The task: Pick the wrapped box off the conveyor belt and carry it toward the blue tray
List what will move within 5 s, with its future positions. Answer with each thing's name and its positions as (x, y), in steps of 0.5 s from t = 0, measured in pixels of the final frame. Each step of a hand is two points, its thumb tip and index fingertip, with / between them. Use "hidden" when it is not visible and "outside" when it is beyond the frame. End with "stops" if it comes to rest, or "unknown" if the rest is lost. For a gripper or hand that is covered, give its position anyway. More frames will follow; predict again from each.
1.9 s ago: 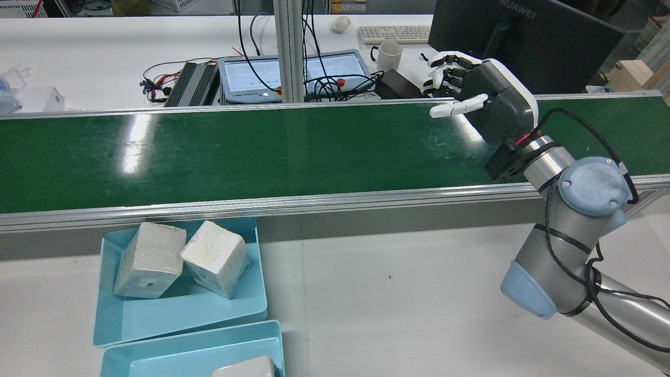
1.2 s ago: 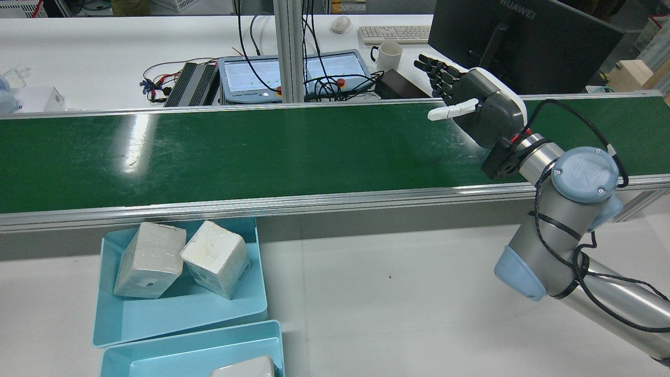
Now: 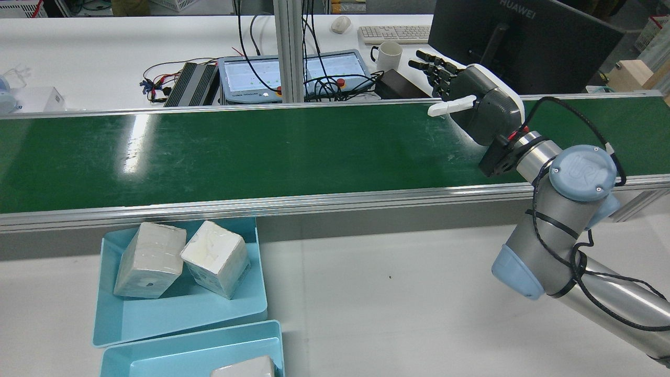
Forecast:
plastic-wrapped white box: hidden hidden (0, 150) (0, 141) (5, 136) (19, 134) (33, 132) (49, 131) (66, 130) (90, 128) (112, 128)
five-fingered robot hand: (428, 112)/(409, 64) (427, 113)/(408, 65) (426, 113)/(406, 67) (424, 115)/(405, 69) (423, 116)/(404, 70) (418, 115)/(400, 70) (413, 115)/(395, 69) (408, 115)/(390, 70) (403, 116)/(383, 69) stops

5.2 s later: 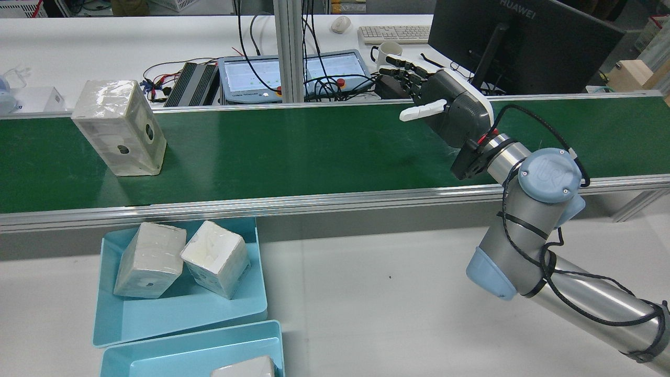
plastic-wrapped white box: (120, 128) (141, 127) (161, 126) (182, 124) (203, 123) (223, 122) (243, 121) (260, 121) (270, 121) (239, 153) (208, 184)
five-fingered robot hand: (400, 117)/(379, 70) (399, 116)/(378, 70) (397, 115)/(377, 70) (382, 121)/(367, 73) (345, 127)/(339, 75) (309, 130)/(307, 77) (281, 137)/(283, 80) (269, 146)/(278, 87) (262, 152)/(278, 96) (234, 186)/(250, 122) (206, 221)/(221, 147)

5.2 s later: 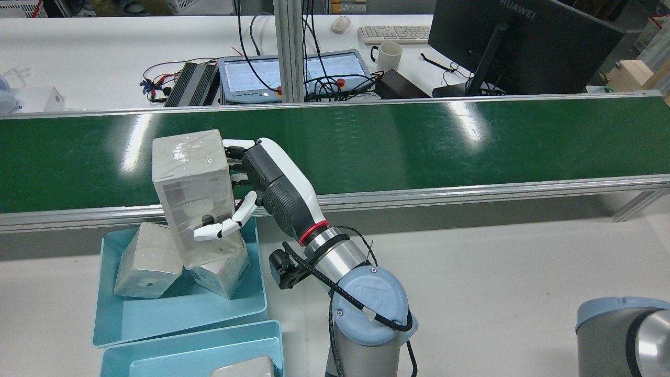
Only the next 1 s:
plastic-wrapped white box: (196, 197) (203, 243) (203, 250)
five-fingered robot hand: (195, 235)/(209, 157) (198, 275)/(215, 201) (203, 278)/(215, 199)

